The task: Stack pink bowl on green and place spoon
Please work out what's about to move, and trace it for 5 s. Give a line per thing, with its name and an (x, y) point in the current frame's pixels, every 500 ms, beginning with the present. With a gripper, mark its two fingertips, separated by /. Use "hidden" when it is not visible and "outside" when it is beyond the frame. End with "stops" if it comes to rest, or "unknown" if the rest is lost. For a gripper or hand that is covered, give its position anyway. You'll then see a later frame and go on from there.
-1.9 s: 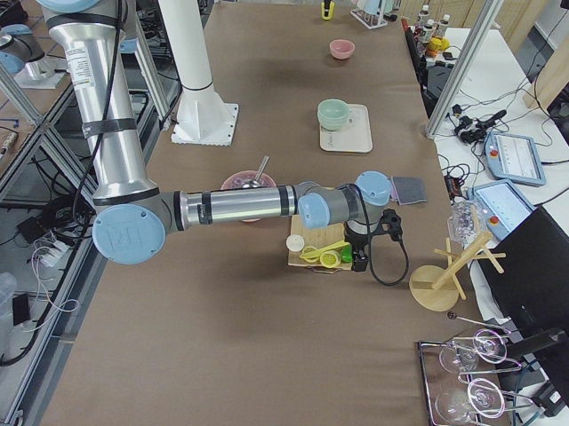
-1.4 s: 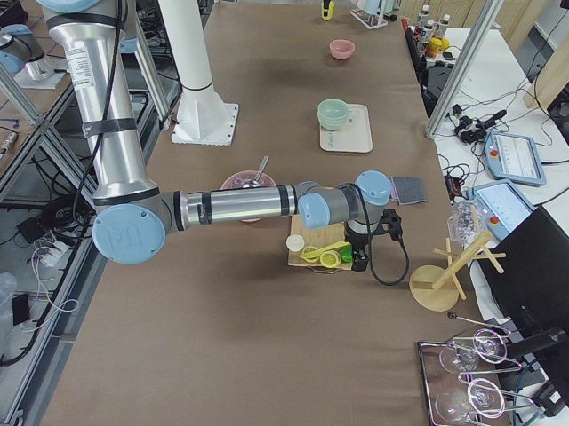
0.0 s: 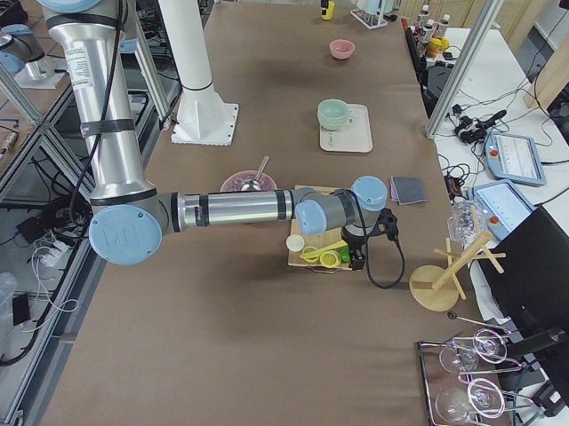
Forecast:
robot's left gripper: (324, 10)/(321, 16) (324, 8)/(322, 15) (326, 5)/(324, 14) (324, 7)/(322, 15) (324, 4)/(322, 12) (325, 4)/(323, 12) (335, 14)/(334, 21) (337, 29)/(336, 37) (335, 36)/(334, 43) (335, 42)/(334, 46) (343, 45)/(343, 46)
robot's right gripper: (345, 240)/(352, 266) (345, 238)/(352, 264) (345, 237)/(352, 262) (344, 238)/(351, 263) (347, 238)/(352, 265) (349, 232)/(354, 259) (348, 217)/(351, 243) (346, 208)/(350, 231) (343, 203)/(348, 226) stops

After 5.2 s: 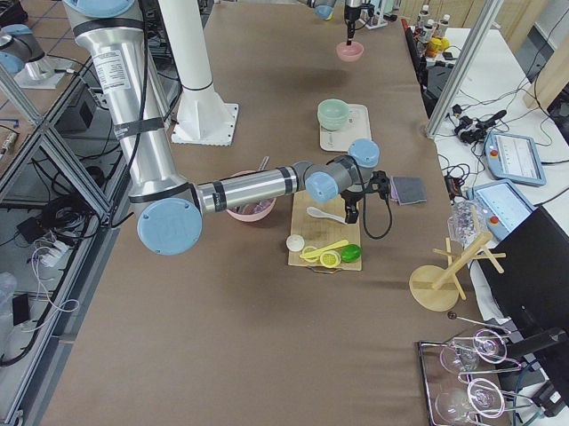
small pink bowl: (349, 51) (354, 69) (358, 86) (351, 91) (344, 95) (337, 98) (334, 103) stops
white spoon: (325, 215) (325, 215) (325, 215) (325, 215) (325, 215) (325, 215) (325, 215) (333, 192) (342, 160) (339, 126) (338, 110)
robot's left gripper: (349, 48)/(349, 48) (355, 66)/(355, 66) (346, 83)/(347, 84) (341, 90)/(341, 90) (333, 89)/(333, 90) (329, 92)/(329, 92) (328, 92)/(329, 92) (328, 85)/(330, 93) (328, 65)/(330, 71) (325, 37)/(324, 44) (324, 33)/(323, 39)
robot's right gripper: (344, 197)/(347, 220) (336, 194)/(336, 213) (332, 198)/(332, 216) (329, 205)/(328, 222) (328, 206)/(327, 223) (328, 207)/(326, 225) (327, 211)/(326, 226) (329, 214)/(328, 216) (344, 166)/(344, 168) (342, 121)/(342, 122) (341, 110)/(340, 111)

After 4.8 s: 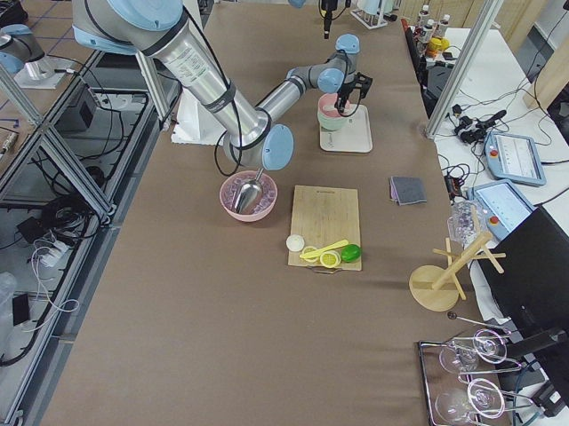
robot's left gripper: (324, 34)/(323, 40) (324, 33)/(323, 39) (325, 32)/(324, 39) (331, 24)/(329, 31) (333, 8)/(329, 15) (332, 3)/(327, 10) stops
robot's right gripper: (342, 112)/(341, 114) (340, 108)/(339, 109) (345, 110)/(339, 123) (362, 162)/(360, 182) (357, 222)/(362, 246) (350, 244)/(357, 270) (348, 247)/(355, 274) (350, 244)/(357, 271) stops

